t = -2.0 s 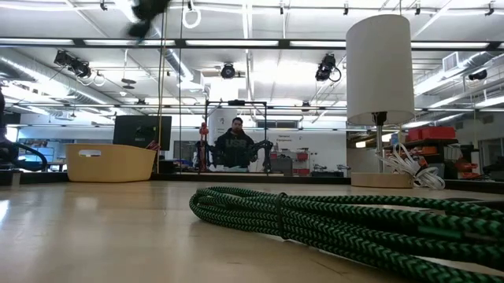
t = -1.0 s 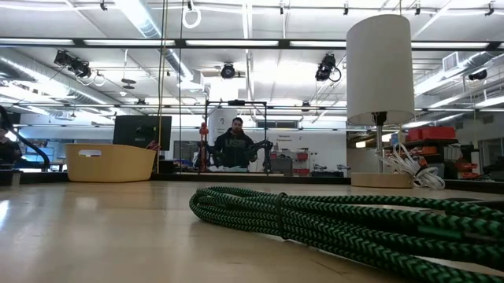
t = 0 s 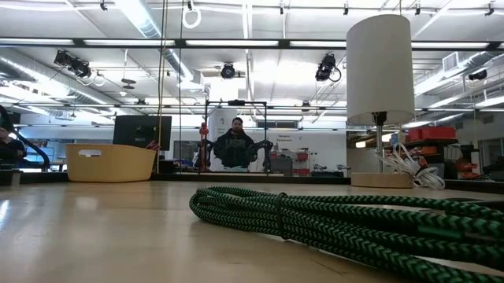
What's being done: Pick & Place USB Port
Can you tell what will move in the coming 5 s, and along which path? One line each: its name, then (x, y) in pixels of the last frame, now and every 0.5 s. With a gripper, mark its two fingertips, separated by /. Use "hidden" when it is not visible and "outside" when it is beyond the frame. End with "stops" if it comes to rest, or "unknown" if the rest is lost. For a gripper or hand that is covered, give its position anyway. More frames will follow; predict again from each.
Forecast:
black USB cable: (477, 202) (477, 202) (477, 202) (477, 202) (477, 202) (477, 202) (477, 202) hidden (466, 72) (303, 20) (253, 2)
robot's left gripper: outside outside (245, 1)/outside (242, 16)/(242, 9) (242, 18)/(242, 12) (242, 18)/(242, 12) (241, 18)/(242, 12) (241, 18)/(242, 13) (243, 16)/(243, 10) outside outside
robot's right gripper: outside outside outside (312, 4)/(311, 24) outside outside outside outside (490, 86)/(489, 86) outside outside

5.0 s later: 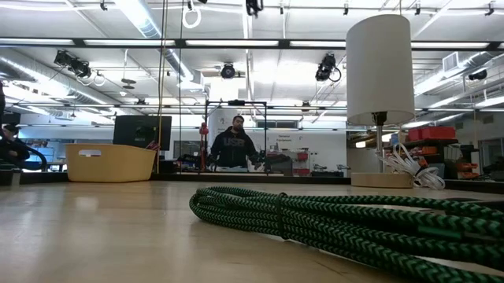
black USB cable: (253, 2) (245, 4) (230, 6) (174, 21) (122, 45) (119, 89) (120, 129) hidden hidden hidden hidden
robot's left gripper: outside outside outside (165, 25)/(165, 24) (129, 51)/(130, 51) (125, 105)/(126, 105) (125, 130)/(126, 130) (127, 148)/(128, 148) (125, 146)/(135, 148) (161, 103)/(168, 98) outside

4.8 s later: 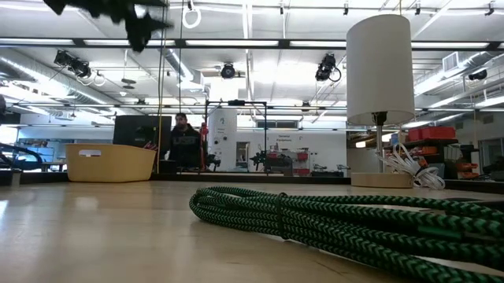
black bundled cord: (493, 207) (493, 207) (493, 207) (493, 207) (493, 207) (492, 195) (490, 180) (446, 101) hidden hidden hidden
robot's left gripper: (173, 31)/(170, 14) outside outside outside outside outside outside outside outside outside outside

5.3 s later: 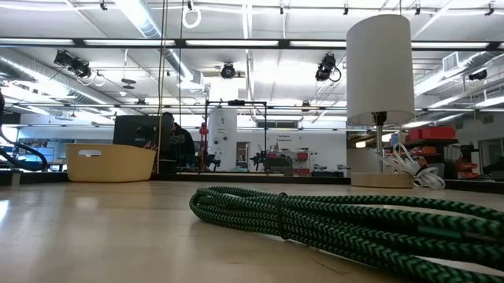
robot's left gripper: outside outside outside outside outside outside outside (69, 59)/(51, 14) outside outside outside
robot's right gripper: outside outside outside outside outside outside outside outside outside outside (326, 100)/(332, 135)

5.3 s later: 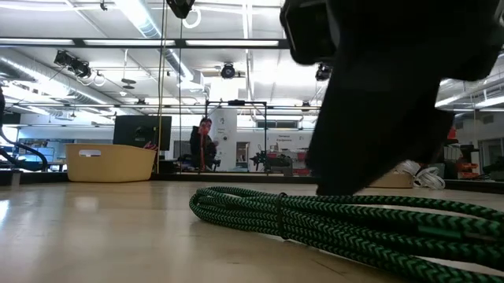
green braided cable: (370, 230) hidden hidden hidden hidden hidden hidden hidden hidden (190, 34) (143, 88)
robot's left gripper: outside outside outside outside outside outside outside outside outside (198, 19)/(199, 17) (149, 86)/(151, 86)
robot's right gripper: (324, 166)/(333, 192) (330, 220)/(335, 233) (321, 132)/(321, 133) outside outside outside outside outside outside outside outside

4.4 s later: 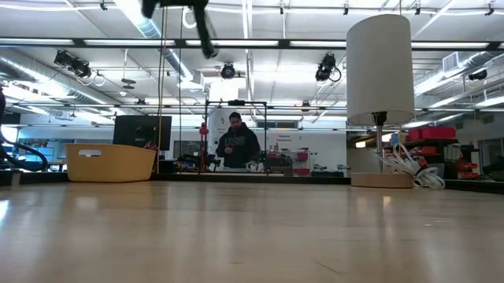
green braided cable: (202, 20) (143, 88) hidden hidden hidden hidden hidden hidden hidden hidden hidden
robot's left gripper: (210, 0)/outside (151, 79)/(153, 79) (138, 110)/(140, 110) (125, 148)/(129, 149) (130, 137)/(140, 139) (178, 60)/(178, 51) (167, 43)/(158, 30) (155, 70)/(147, 60) (155, 87)/(150, 80) (155, 88)/(150, 80) (143, 49)/(136, 38)
robot's right gripper: outside outside outside outside outside outside outside (360, 30)/(359, 42) (368, 66)/(368, 74) (368, 69)/(368, 76) (380, 39)/(379, 51)

